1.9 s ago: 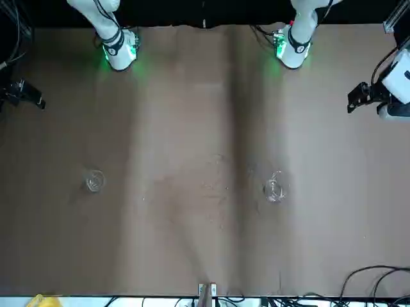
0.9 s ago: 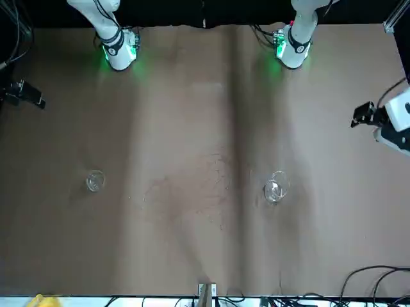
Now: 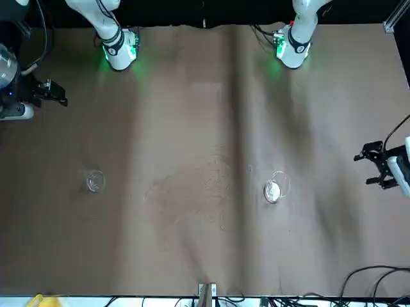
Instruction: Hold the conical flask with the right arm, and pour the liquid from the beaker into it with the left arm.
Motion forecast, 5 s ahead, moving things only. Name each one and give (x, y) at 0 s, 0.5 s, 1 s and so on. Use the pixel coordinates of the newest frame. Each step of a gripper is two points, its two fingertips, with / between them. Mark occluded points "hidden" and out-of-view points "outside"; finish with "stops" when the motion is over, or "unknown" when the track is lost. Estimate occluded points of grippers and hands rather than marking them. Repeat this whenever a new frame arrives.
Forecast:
clear glass beaker: (277, 187) (277, 187) (276, 187) (276, 187) (275, 187) (273, 186) (273, 186) (272, 187) (270, 188) stops
left gripper: (67, 101)/(66, 106) (62, 101)/(61, 107) (64, 111)/(57, 120) (67, 121)/(53, 135) (67, 132)/(50, 150) (62, 141)/(50, 164) (62, 143)/(56, 169) (69, 144)/(66, 171) (77, 149)/(73, 175) (82, 154)/(78, 179) (86, 157)/(81, 181)
right gripper: (354, 159)/(366, 183) (336, 174)/(343, 201) (317, 176)/(322, 203) (298, 177)/(301, 205) (283, 177)/(285, 205) (279, 175)/(281, 201) (276, 173)/(278, 199) (272, 173)/(273, 201) (269, 174)/(270, 202) stops

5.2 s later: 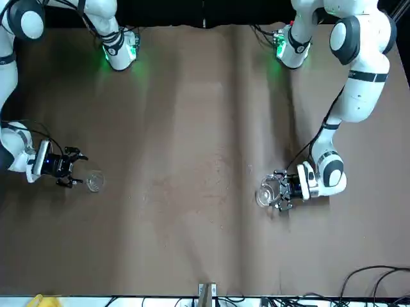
glass conical flask: (94, 180) (94, 180) (96, 177) (102, 177) (113, 178) (123, 179) (146, 179) (170, 171) (186, 167) (190, 163) (194, 161)
clear glass beaker: (268, 191) (268, 194) (254, 195) (241, 189) (230, 180) (218, 170) (212, 164) (210, 162) (206, 158) (206, 157) (204, 154)
left gripper: (88, 159)/(83, 182) (88, 158)/(84, 180) (90, 162)/(87, 176) (97, 164)/(95, 175) (108, 166)/(106, 178) (119, 168)/(118, 181) (147, 164)/(146, 176) (172, 159)/(170, 171) (190, 155)/(188, 167) (195, 151)/(192, 163) (197, 147)/(196, 159)
right gripper: (267, 177)/(269, 205) (265, 179)/(266, 209) (254, 180)/(253, 211) (242, 175)/(241, 206) (231, 167)/(231, 196) (219, 159)/(220, 186) (213, 152)/(215, 179) (212, 149)/(214, 177) (208, 146)/(209, 173) (208, 145)/(209, 172) (206, 143)/(208, 169)

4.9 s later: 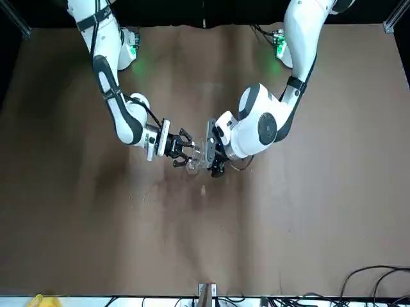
clear glass beaker: (204, 154) (205, 154) (207, 153) (208, 152) (209, 150) (209, 149) (211, 148) (211, 148) stops
right gripper: (206, 143)/(208, 169) (207, 142)/(209, 169) (208, 141)/(210, 168) (208, 139)/(211, 166) (209, 138)/(212, 165) (211, 136)/(214, 163) (213, 135)/(216, 163) (214, 135)/(217, 163) stops

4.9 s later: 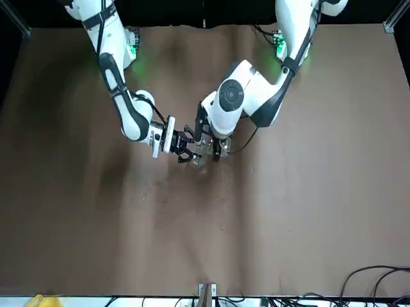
glass conical flask: (199, 157) (199, 156) (200, 155) (200, 155) (201, 155) (201, 154) (201, 154) (200, 154) (198, 155) (185, 168) (163, 179)
clear glass beaker: (212, 145) (213, 144) (213, 143) (213, 142) (213, 142) (213, 141) (210, 140) (206, 139) (210, 140) (245, 156) (276, 169)
left gripper: (203, 143)/(201, 156) (203, 143)/(202, 155) (204, 143)/(202, 155) (204, 142)/(203, 155) (204, 142)/(203, 155) (204, 142)/(203, 154) (204, 142)/(203, 154) (204, 142)/(203, 155) (203, 144)/(202, 156) (190, 159)/(187, 171) (168, 171)/(164, 182)
right gripper: (214, 132)/(216, 160) (214, 131)/(216, 159) (215, 130)/(217, 159) (214, 129)/(216, 158) (214, 129)/(216, 157) (214, 128)/(215, 157) (211, 127)/(212, 156) (208, 127)/(209, 156) (212, 128)/(212, 159) (249, 140)/(244, 176) (276, 156)/(273, 187)

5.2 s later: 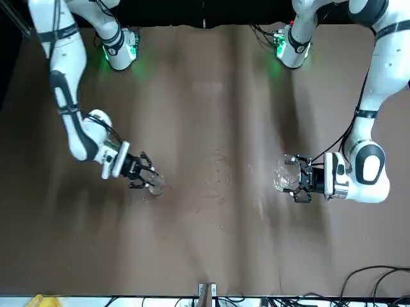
glass conical flask: (154, 182) (121, 173) (101, 168) stops
left gripper: (158, 174)/(154, 185) (118, 162)/(115, 174) (98, 156)/(96, 168) (92, 156)/(90, 169) (87, 153)/(82, 173) (68, 152)/(63, 176) (58, 151)/(55, 177) (62, 147)/(58, 173) (74, 145)/(64, 168) (79, 140)/(59, 157) (71, 128)/(47, 140)
right gripper: (285, 162)/(283, 190) (286, 164)/(284, 191) (285, 164)/(284, 190) (284, 164)/(284, 189) (286, 165)/(286, 190) (294, 167)/(294, 193) (322, 164)/(324, 192) (335, 156)/(344, 182) (339, 144)/(357, 161) (341, 125)/(366, 129) (343, 109)/(370, 108)

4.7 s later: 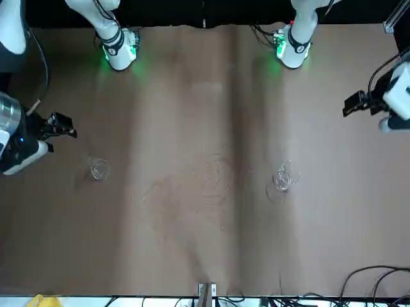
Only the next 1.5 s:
left gripper: (77, 136)/(54, 150) (67, 122)/(41, 131) (66, 117)/(39, 124) (67, 110)/(40, 115)
right gripper: (343, 115)/(370, 114) (342, 104)/(369, 103) (345, 105)/(373, 102) (344, 111)/(372, 106)

